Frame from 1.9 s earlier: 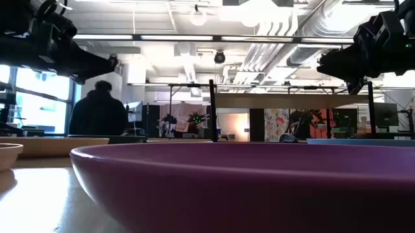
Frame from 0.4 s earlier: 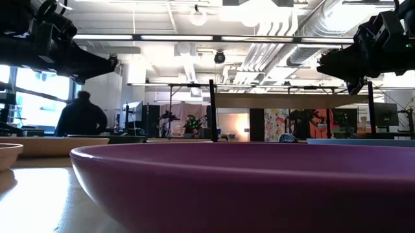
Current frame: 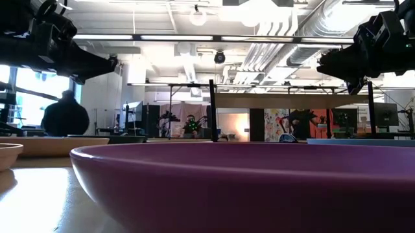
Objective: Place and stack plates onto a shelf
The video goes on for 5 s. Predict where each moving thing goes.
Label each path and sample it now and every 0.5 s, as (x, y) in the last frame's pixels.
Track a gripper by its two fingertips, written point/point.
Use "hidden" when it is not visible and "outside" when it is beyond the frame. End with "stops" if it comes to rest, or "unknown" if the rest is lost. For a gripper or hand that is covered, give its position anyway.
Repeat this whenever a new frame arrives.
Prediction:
robot's left gripper: (114, 69)/(112, 65) (114, 69)/(112, 65) (114, 69)/(112, 65) (115, 64)/(113, 59) (116, 51)/(114, 44) (116, 52)/(114, 43) (116, 55)/(116, 46) (106, 3)/outside outside (132, 2)/outside (132, 5)/outside
robot's right gripper: (320, 63)/(318, 69) (320, 63)/(318, 69) (320, 63)/(318, 69) (320, 63)/(318, 69) (319, 63)/(317, 69) (320, 36)/(318, 43) (322, 27)/(319, 34) outside outside/(317, 2) (318, 19)/(316, 27) (312, 47)/(313, 59)

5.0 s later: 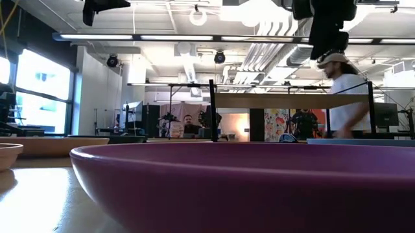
blue plate: (368, 146) (368, 146) (367, 146) (367, 146) (366, 146) (367, 134) (353, 95) (313, 62) (297, 65) (292, 66) (302, 70)
robot's left gripper: (132, 5)/outside (125, 27)/(127, 18) (123, 30)/(126, 22) (123, 31)/(126, 23) (123, 31)/(125, 23) (120, 36)/(122, 29) (119, 37)/(122, 30) stops
robot's right gripper: (312, 47)/(313, 59) (320, 86)/(327, 94) (329, 124)/(338, 125) (332, 150)/(341, 148) (336, 157)/(340, 156) (345, 133)/(345, 133) (324, 79)/(324, 79) (293, 47)/(293, 47) (278, 61)/(278, 61) (288, 58)/(288, 58) (301, 68)/(301, 68)

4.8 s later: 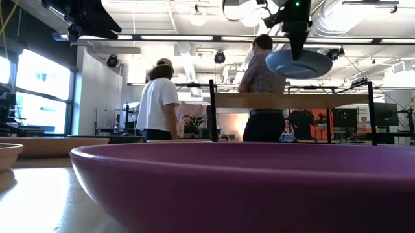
blue plate: (299, 65) (306, 78) (311, 84) (314, 85) (314, 86) stops
robot's left gripper: (119, 38)/(122, 32) (118, 39)/(122, 34) (118, 39)/(121, 34) (118, 39)/(121, 34) (118, 39)/(122, 34) (118, 39)/(122, 34) (118, 39)/(122, 34) (127, 16)/(130, 10) (126, 33)/(131, 30) (121, 71)/(125, 71) (112, 105)/(117, 105)
robot's right gripper: (296, 60)/(296, 60) (304, 78)/(304, 78) (309, 83)/(309, 83) (309, 84)/(309, 84) (309, 84)/(309, 84) (308, 82)/(309, 81) (296, 60)/(297, 62) (258, 13)/(260, 18) outside/(253, 5) outside/(254, 1) outside/(254, 1)

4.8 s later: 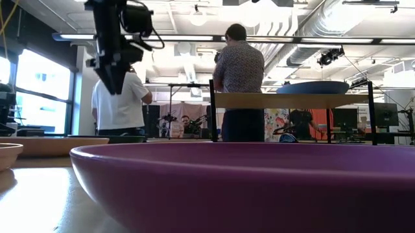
dark green plate: (108, 140) (108, 140) (108, 140) (102, 140) (97, 140) (103, 113) (109, 85) (120, 62) (139, 49) (158, 35) (167, 25)
robot's left gripper: (114, 95)/(119, 95) (109, 117)/(114, 117) (108, 131)/(113, 132) (107, 143)/(111, 145) (106, 143)/(106, 143) (111, 118)/(111, 118) (106, 78)/(106, 78) (99, 47)/(99, 47) (101, 31)/(101, 31) (111, 36)/(111, 36) (120, 31)/(120, 31)
robot's right gripper: outside/(254, 1) outside/(254, 2) outside/(253, 3) outside/(253, 4) outside/(253, 4) outside/(253, 4) outside/(252, 4) outside outside/(249, 3) (224, 12)/(233, 21) (210, 23)/(220, 31)

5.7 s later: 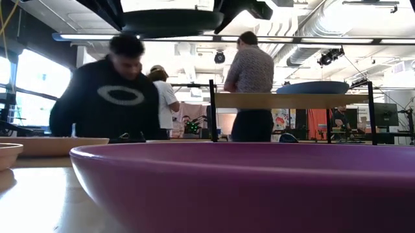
dark green plate: (172, 23) (181, 35) (193, 47) (224, 45) (247, 56) (255, 60) (270, 56) (287, 48) (304, 54) (311, 72) (309, 79)
robot's left gripper: (126, 28)/(125, 28) (120, 32)/(111, 35) (131, 28)/(122, 31) (136, 15)/(133, 18) (128, 15)/(129, 17) (121, 20)/(124, 22) (118, 26)/(121, 29) (115, 29)/(118, 32) (115, 31)/(118, 34) (119, 32)/(122, 34) (118, 32)/(121, 35)
robot's right gripper: (214, 30)/(215, 31) (215, 30)/(215, 30) (233, 41)/(233, 41) (254, 39)/(254, 39) (269, 49)/(269, 49) (276, 56)/(276, 56) (287, 49)/(287, 49) (306, 43)/(306, 43) (337, 51)/(337, 51) (340, 71)/(340, 71) (338, 80)/(338, 80)

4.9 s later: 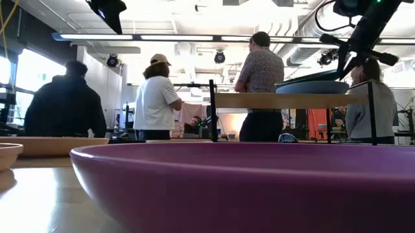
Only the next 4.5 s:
robot's left gripper: (118, 32)/(121, 35) (118, 32)/(121, 35) (118, 32)/(121, 35) (118, 32)/(121, 35) (119, 32)/(122, 35) (119, 32)/(122, 35) (119, 32)/(122, 35) (119, 32)/(122, 35) (124, 42)/(128, 42) (112, 61)/(115, 60)
robot's right gripper: (337, 80)/(337, 80) (338, 81)/(338, 81) (336, 80)/(340, 81) (335, 74)/(340, 76) (344, 76)/(349, 78) (346, 77)/(351, 79) (347, 80)/(352, 81) (337, 70)/(342, 72) (300, 28)/(302, 33) (294, 4)/(294, 10)

